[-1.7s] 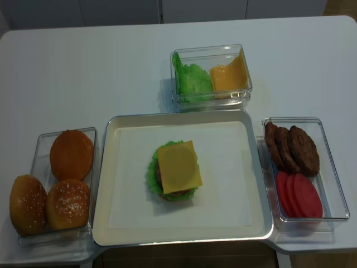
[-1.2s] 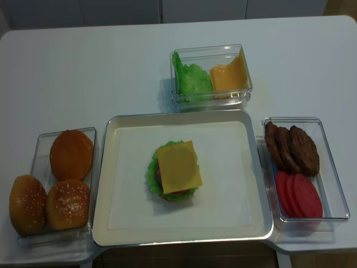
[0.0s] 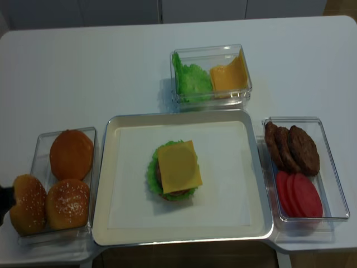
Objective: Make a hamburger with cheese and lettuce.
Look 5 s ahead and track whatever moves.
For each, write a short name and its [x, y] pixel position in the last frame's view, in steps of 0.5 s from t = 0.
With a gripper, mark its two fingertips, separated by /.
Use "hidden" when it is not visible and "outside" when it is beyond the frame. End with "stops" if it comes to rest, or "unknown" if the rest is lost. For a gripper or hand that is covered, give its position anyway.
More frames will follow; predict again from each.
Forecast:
sesame top bun: [28, 205] [28, 205] [28, 205] [28, 206] [27, 207] [27, 207] [25, 208] [25, 209] [25, 204] [51, 177] [81, 148]
black robot gripper: [15, 195]/[3, 210] [32, 175]/[22, 192] [25, 174]/[22, 195] [30, 187]/[18, 203] [31, 192]/[18, 205] [31, 195]/[18, 206] [31, 198]/[17, 208] [29, 199]/[17, 208] [29, 193]/[17, 203] [52, 167]/[40, 178] [79, 139]/[67, 151]

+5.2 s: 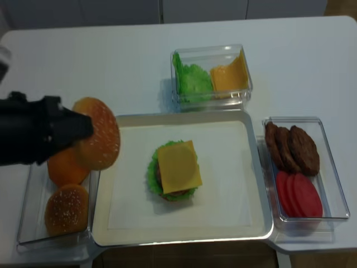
sesame top bun: [96, 133] [156, 129] [177, 142] [180, 148] [180, 151] [182, 151] [181, 147] [181, 153] [180, 156] [180, 158] [179, 160]
black robot gripper: [92, 126]/[80, 138] [151, 120]/[140, 133] [173, 131]/[162, 144] [176, 137]/[165, 150] [176, 139]/[166, 152] [178, 139]/[167, 152] [177, 136]/[166, 149] [176, 141]/[166, 154] [176, 145]/[166, 157] [176, 145]/[165, 158] [175, 147]/[164, 161]

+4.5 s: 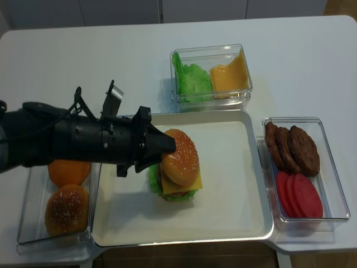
sesame top bun: [180, 157] [179, 160] [178, 161] [177, 162] [176, 164] [176, 165] [178, 165] stops
black robot gripper: [176, 145]/[165, 158] [175, 147]/[164, 161] [176, 145]/[162, 162] [177, 145]/[160, 163] [177, 144]/[158, 164] [179, 145]/[158, 165] [179, 146]/[159, 167] [176, 145]/[158, 167] [164, 142]/[148, 161] [144, 135]/[129, 150] [124, 129]/[110, 138]

